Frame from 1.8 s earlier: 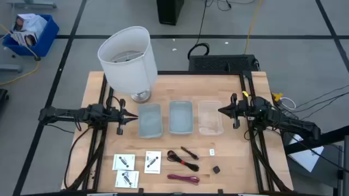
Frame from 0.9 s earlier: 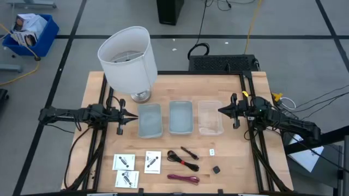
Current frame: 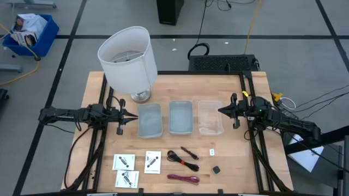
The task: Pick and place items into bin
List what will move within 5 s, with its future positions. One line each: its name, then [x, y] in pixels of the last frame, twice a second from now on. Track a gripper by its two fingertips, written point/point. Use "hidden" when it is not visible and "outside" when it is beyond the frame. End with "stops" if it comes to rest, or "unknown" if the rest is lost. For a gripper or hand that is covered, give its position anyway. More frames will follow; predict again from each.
robot's right gripper: [218, 110]/[218, 110] [218, 110]/[218, 110] [218, 110]/[218, 110] [218, 110]/[218, 110] [218, 110]/[218, 110] [218, 110]/[218, 110] [218, 110]/[218, 110] [220, 112]/[220, 112] [221, 125]/[220, 121] [219, 137]/[215, 126] [218, 149]/[212, 140]

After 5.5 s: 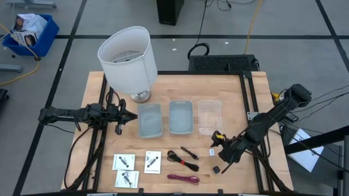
small white charger: [212, 152] [212, 152] [212, 152] [212, 152] [212, 153] [212, 153] [210, 154] [207, 148] [209, 127] [210, 114] [209, 117]
robot's right gripper: [218, 154]/[211, 147] [215, 155]/[208, 150] [214, 155]/[208, 149] [214, 154]/[207, 150] [213, 155]/[206, 151] [212, 155]/[206, 152] [210, 155]/[207, 154] [205, 154]/[203, 151] [207, 123]/[206, 120] [208, 115]/[208, 112] [207, 120]/[207, 117]

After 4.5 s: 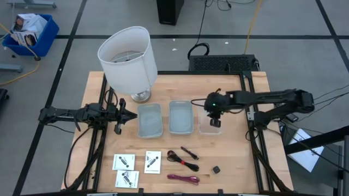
robot's right gripper: [208, 115]/[208, 112] [207, 120]/[207, 117] [207, 121]/[207, 118] [207, 122]/[207, 118] [206, 119]/[206, 113] [212, 134]/[208, 126] [214, 165]/[208, 156] [219, 176]/[213, 164] [218, 175]/[212, 164] [217, 175]/[212, 165] [215, 172]/[212, 167]

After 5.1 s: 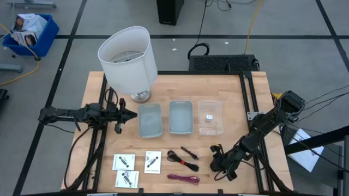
small black charger: [214, 167] [213, 130] [216, 125] [215, 125] stops
robot's right gripper: [214, 171]/[211, 166] [211, 133]/[211, 127] [215, 125]/[216, 120] [214, 126]/[215, 122] [214, 127]/[214, 123] [212, 127]/[213, 122] [212, 128]/[213, 121] [211, 123]/[211, 116] [213, 116]/[213, 115] [217, 116]/[217, 116] [217, 111]/[217, 111]

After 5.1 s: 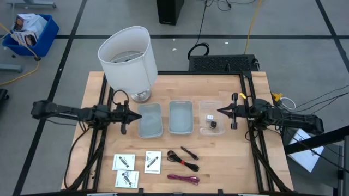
black cable with red tie: [183, 162] [183, 162] [183, 162] [183, 162] [183, 162] [183, 162] [183, 162] [191, 166] [179, 146] [181, 119] [181, 118]
robot's left gripper: [142, 117]/[142, 117] [154, 131]/[154, 131] [171, 149]/[171, 149] [182, 159]/[180, 166] [181, 156]/[179, 165] [179, 156]/[177, 165] [180, 160]/[179, 163] [187, 163]/[186, 164] [173, 146]/[173, 147] [175, 116]/[175, 117] [180, 121]/[180, 122]

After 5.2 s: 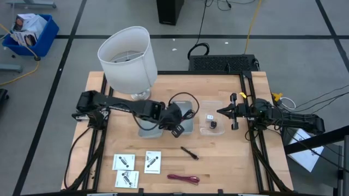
robot's left gripper: [177, 121]/[177, 122] [173, 118]/[174, 119] [177, 117]/[178, 118] [178, 117]/[179, 117] [179, 118]/[180, 119] [180, 120]/[181, 122] [183, 122]/[185, 128] [181, 158]/[180, 166] [179, 155]/[178, 159] [179, 159]/[179, 159] [177, 171]/[175, 177]

